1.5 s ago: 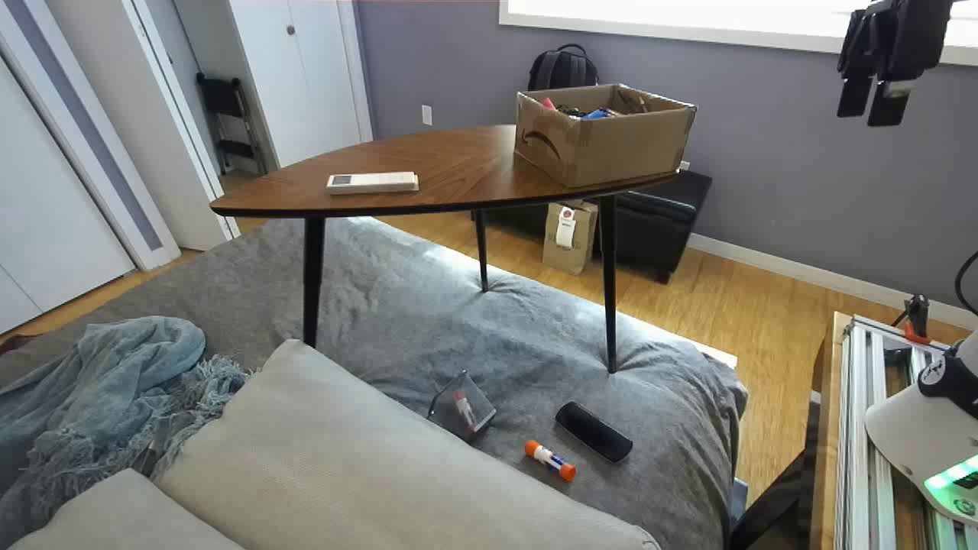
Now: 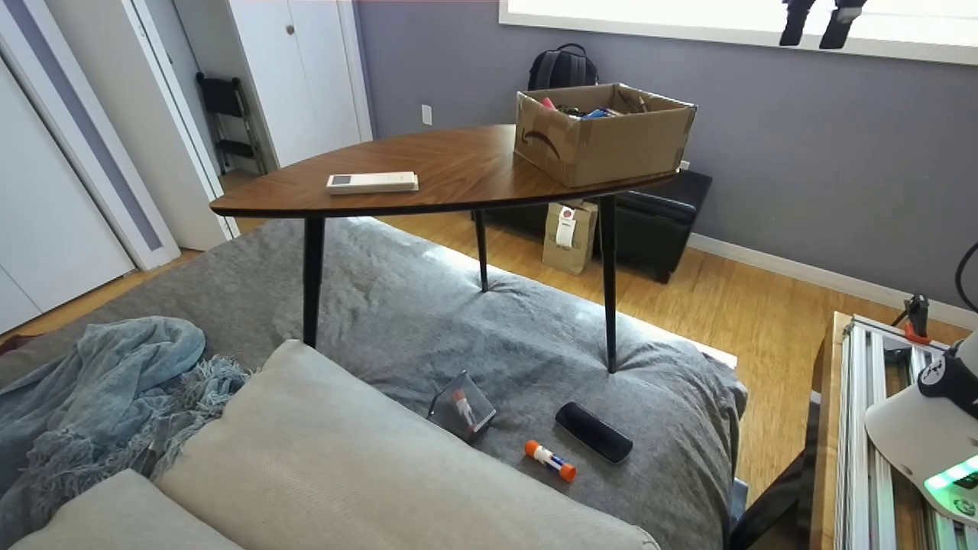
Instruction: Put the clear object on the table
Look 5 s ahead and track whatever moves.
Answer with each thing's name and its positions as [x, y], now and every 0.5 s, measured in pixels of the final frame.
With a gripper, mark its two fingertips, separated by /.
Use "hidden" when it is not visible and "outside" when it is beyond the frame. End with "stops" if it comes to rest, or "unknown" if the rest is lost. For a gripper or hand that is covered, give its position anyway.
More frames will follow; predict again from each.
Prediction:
gripper: [788, 48]/[824, 52] [725, 56]/[774, 57] [718, 57]/[767, 58] [697, 55]/[737, 63] [671, 66]/[704, 77] [648, 90]/[671, 97] [637, 111]/[655, 115] [640, 125]/[660, 127] [644, 128]/[660, 130] [655, 136]/[670, 136] [659, 140]/[664, 141]

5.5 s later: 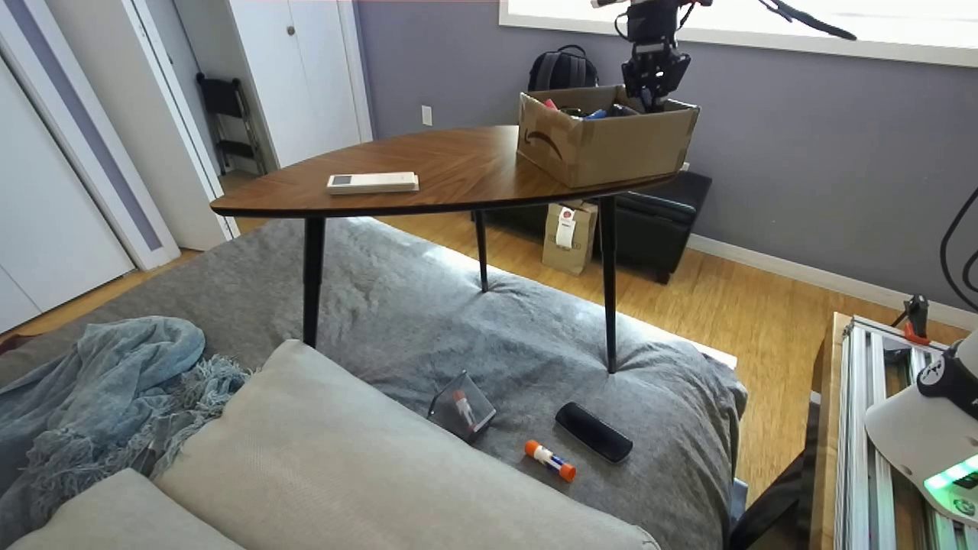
clear tube with blue cap: [646, 116] [645, 95] [639, 82] [606, 42] [600, 40] [582, 50] [557, 75] [532, 103] [506, 132] [511, 153] [518, 177]
gripper: [653, 119]/[657, 120] [649, 99]/[653, 100] [644, 83]/[649, 84] [613, 38]/[617, 40] [606, 37]/[610, 38] [594, 44]/[598, 45] [531, 58]/[535, 59] [499, 103]/[504, 103] [504, 139]/[508, 138] [512, 141]/[521, 138] [502, 133]/[532, 124]

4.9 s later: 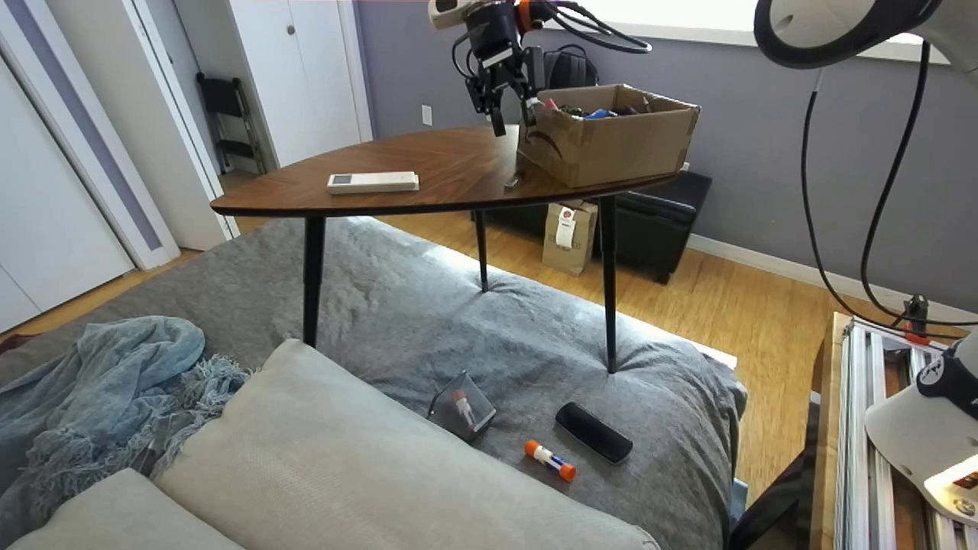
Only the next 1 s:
gripper: [504, 137]/[531, 128] [477, 68]/[521, 62] outside

